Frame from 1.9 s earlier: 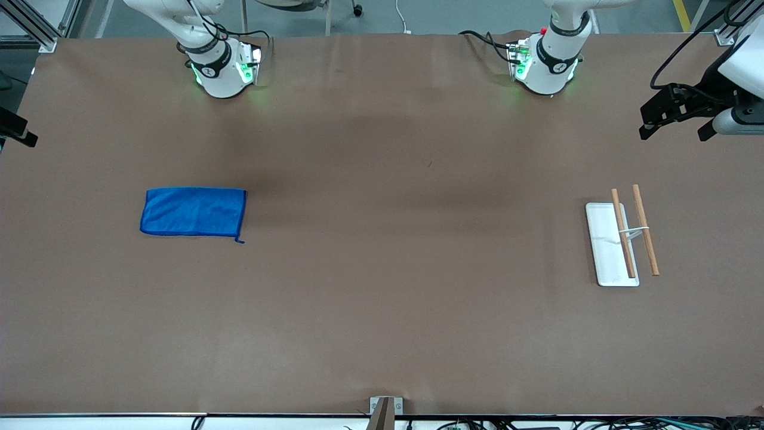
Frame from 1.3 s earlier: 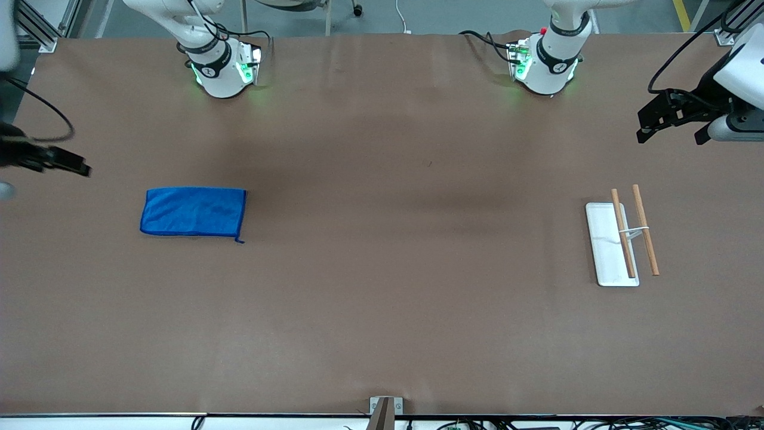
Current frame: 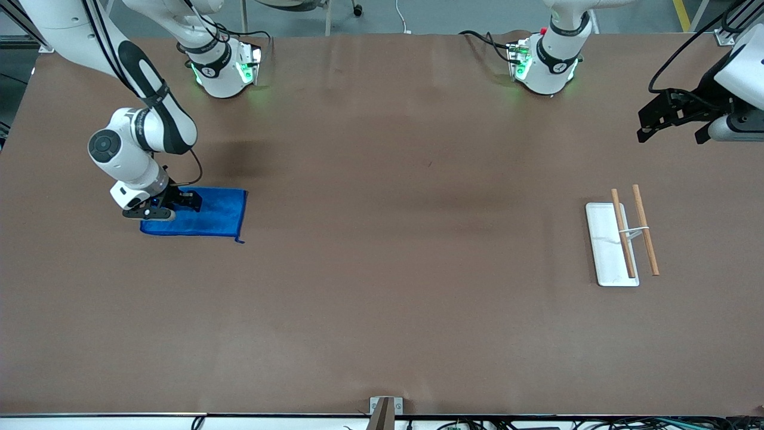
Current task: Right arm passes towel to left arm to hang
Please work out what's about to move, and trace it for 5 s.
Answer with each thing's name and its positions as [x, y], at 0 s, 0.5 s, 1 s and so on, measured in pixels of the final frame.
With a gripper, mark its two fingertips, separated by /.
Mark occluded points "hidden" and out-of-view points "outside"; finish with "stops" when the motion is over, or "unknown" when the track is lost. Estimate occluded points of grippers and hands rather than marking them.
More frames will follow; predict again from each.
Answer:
blue towel: [193, 211] [193, 213] [187, 205] [206, 204] [291, 211] [377, 198] [420, 174] [442, 162] [443, 163] [443, 164] [446, 172]
robot's left gripper: [641, 139]/[694, 140] [640, 138]/[693, 140] [640, 137]/[693, 140] [639, 152]/[681, 158] [569, 193]/[582, 198] [502, 204]/[493, 210] [460, 190]/[448, 201] [455, 171]/[436, 179] [459, 166]/[440, 173] [451, 167]/[442, 171] [456, 180]/[453, 181]
robot's right gripper: [171, 208]/[195, 208] [181, 209]/[188, 209] [166, 198]/[170, 198] [198, 198]/[203, 198] [286, 205]/[290, 204] [371, 193]/[374, 193] [420, 166]/[423, 165] [435, 157]/[438, 156] stops

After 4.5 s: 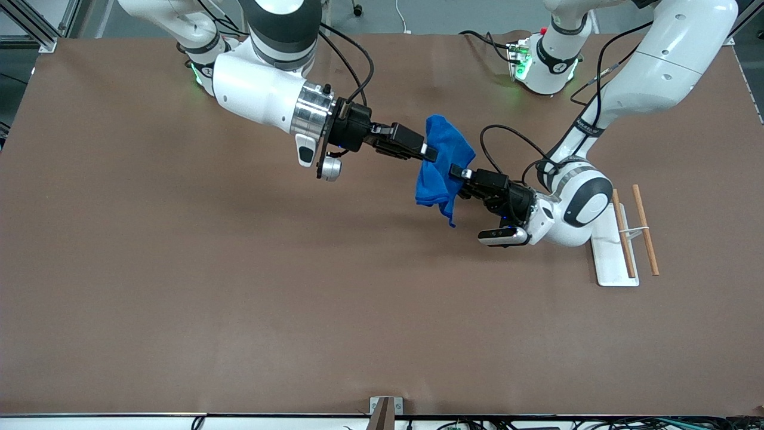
blue towel: [443, 164] [446, 173] [468, 210] [480, 225] [516, 224] [568, 224] [606, 231] [634, 227] [646, 221] [644, 221] [630, 223]
robot's left gripper: [450, 168]/[443, 171] [457, 181]/[454, 182] [471, 195]/[470, 195] [496, 221]/[496, 221] [522, 213]/[523, 213] [581, 214]/[582, 213] [635, 221]/[636, 221] [656, 216]/[656, 216] [687, 207]/[687, 207] [685, 210]/[688, 210] [688, 215]/[710, 213]
robot's right gripper: [436, 157]/[438, 156] [435, 158]/[438, 157] [410, 173]/[424, 170] [336, 210]/[359, 205] [234, 232]/[263, 230] [115, 205]/[151, 209] [6, 149]/[49, 159] [7, 146]/[52, 155] outside/[48, 153] outside/[40, 151] outside/[40, 150]

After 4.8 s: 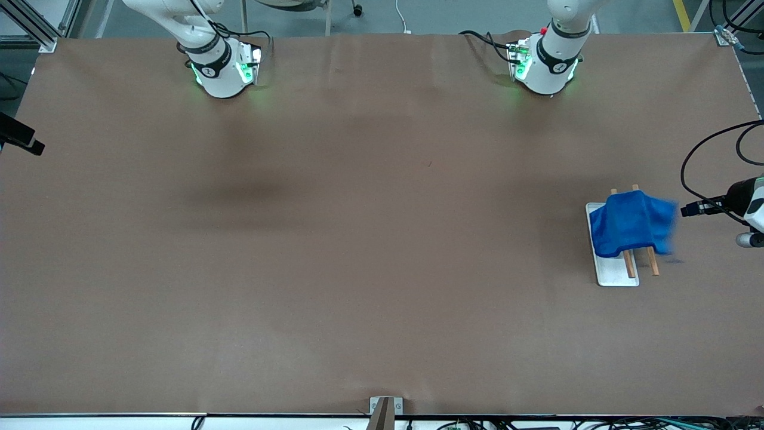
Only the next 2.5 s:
robot's left gripper: [683, 213]/[698, 211] [717, 208]/[758, 206] [741, 180]/outside [717, 154]/outside [684, 146]/[742, 151] [652, 127]/[706, 127]

